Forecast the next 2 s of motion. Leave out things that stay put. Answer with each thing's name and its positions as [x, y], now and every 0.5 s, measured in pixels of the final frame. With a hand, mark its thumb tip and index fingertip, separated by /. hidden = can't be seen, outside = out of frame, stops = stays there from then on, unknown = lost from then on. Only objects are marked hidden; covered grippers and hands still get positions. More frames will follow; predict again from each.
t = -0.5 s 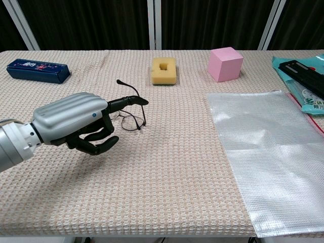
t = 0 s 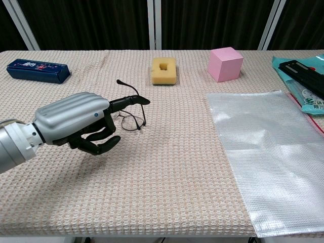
black-framed eyeglasses: [124, 113] [124, 113] [121, 114] [116, 118] [116, 118]
robot hand: [119, 138]/[149, 102] [130, 132]/[159, 97] [108, 132]/[133, 101] [99, 131]/[123, 109] [101, 129]/[124, 99]

